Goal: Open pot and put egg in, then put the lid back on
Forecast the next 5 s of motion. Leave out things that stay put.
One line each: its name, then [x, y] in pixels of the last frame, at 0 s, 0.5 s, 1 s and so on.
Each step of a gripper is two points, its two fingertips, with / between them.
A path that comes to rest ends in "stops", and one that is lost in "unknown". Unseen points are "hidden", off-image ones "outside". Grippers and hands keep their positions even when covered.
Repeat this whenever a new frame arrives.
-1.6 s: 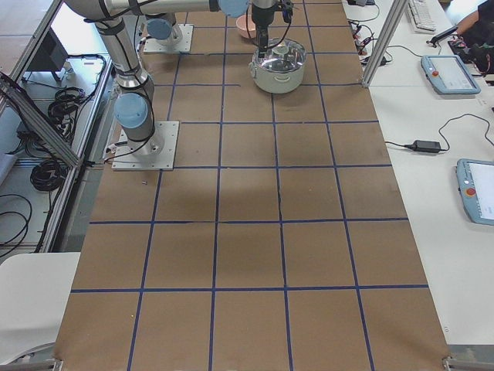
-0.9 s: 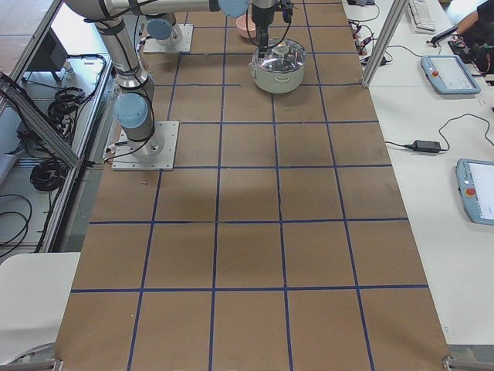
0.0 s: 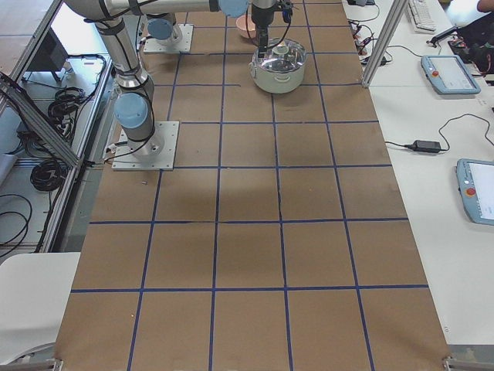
robot's left gripper: outside outside outside outside outside/[272, 5] [250, 3]/[262, 11] [245, 11]/[257, 18] [240, 16]/[253, 21] [239, 17]/[252, 22] [239, 19]/[253, 23] [242, 21]/[257, 24]
robot's right gripper: [259, 41]/[261, 57] [258, 42]/[261, 58] [258, 43]/[260, 59] [258, 43]/[260, 59] [258, 43]/[260, 59] [257, 43]/[260, 59] [257, 43]/[260, 59] [257, 45]/[259, 61] [257, 45]/[259, 61] [259, 44]/[262, 59] [273, 37]/[278, 53]

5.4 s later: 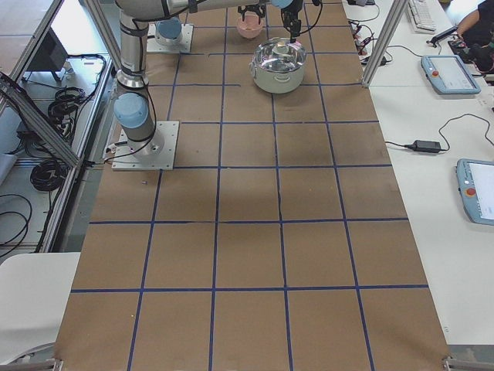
glass pot lid: [280, 55] [280, 55] [280, 55] [280, 55] [280, 55] [280, 55] [281, 54] [281, 53] [281, 50] [280, 42] [276, 40]
robot's left gripper: [243, 22]/[257, 24] [242, 23]/[257, 26] [242, 25]/[257, 27] [242, 25]/[257, 28] [242, 27]/[255, 29] [243, 28]/[254, 30] stops
robot's right gripper: [286, 28]/[292, 43] [282, 29]/[285, 43] [280, 36]/[282, 50] [278, 41]/[281, 54] [280, 41]/[283, 53] [281, 44]/[283, 56] [282, 46]/[284, 56] [282, 45]/[284, 53] [283, 43]/[285, 50] [283, 32]/[285, 40] [281, 27]/[281, 36]

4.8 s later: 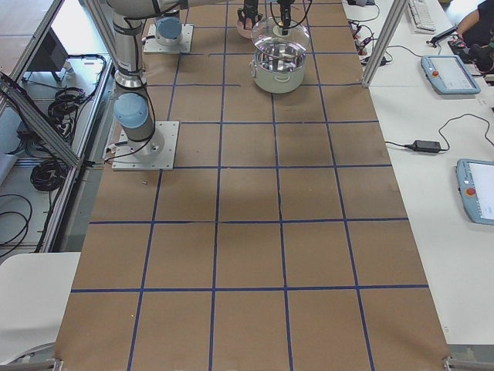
glass pot lid: [280, 36] [267, 47] [258, 55] [257, 56] [256, 57] stops
robot's left gripper: [244, 30]/[251, 31] [247, 26]/[254, 28] [249, 22]/[256, 24] [254, 13]/[262, 14] [264, 10]/[272, 11] [274, 22]/[282, 23] [278, 37]/[286, 38] [276, 42]/[284, 44] [276, 35]/[288, 36] [269, 14]/[281, 17] outside
robot's right gripper: [284, 27]/[285, 35] [272, 35]/[271, 44] [262, 45]/[262, 54] [261, 43]/[263, 52] [260, 45]/[263, 53] stops

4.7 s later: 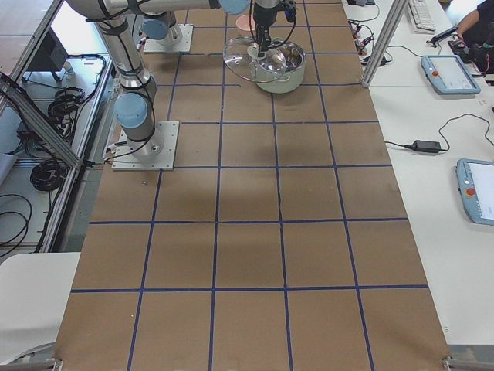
robot's left gripper: [264, 4]/[277, 8] outside outside outside outside outside outside outside outside outside outside

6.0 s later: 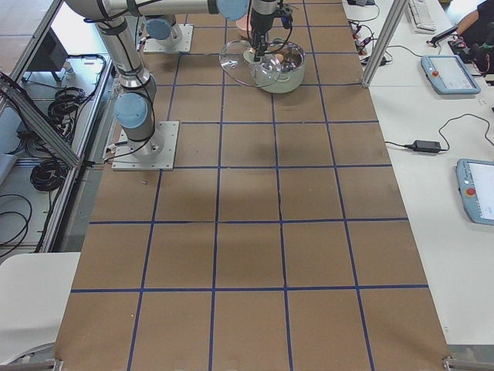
glass pot lid: [250, 63] [250, 64] [249, 64] [249, 64] [249, 64] [249, 64] [250, 63] [253, 61] [256, 59] [267, 52] [280, 44]
robot's right gripper: [255, 52]/[257, 61] [254, 52]/[257, 61] [254, 52]/[257, 61] [254, 52]/[257, 61] [254, 52]/[257, 61] [254, 52]/[257, 61] [254, 52]/[257, 61] [254, 52]/[257, 61] [258, 49]/[260, 58] [270, 40]/[274, 49] [282, 33]/[286, 40]

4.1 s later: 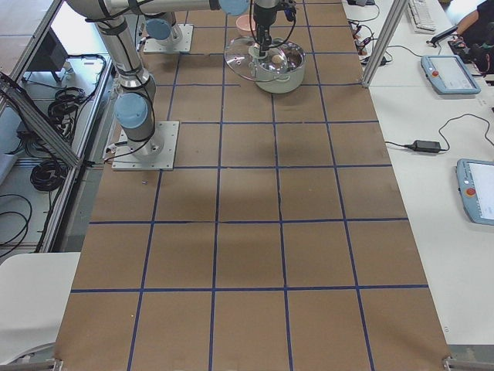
glass pot lid: [256, 58] [270, 50] [280, 45] [281, 48] [281, 51] [282, 54] stops
robot's right gripper: [260, 47]/[263, 56] [275, 38]/[278, 46] [283, 33]/[287, 40] [283, 37]/[287, 44] [284, 40]/[288, 47] [284, 42]/[288, 49] [284, 43]/[288, 50] [283, 41]/[289, 50] [284, 27]/[292, 40] [292, 37]/[301, 49] [289, 42]/[296, 55]

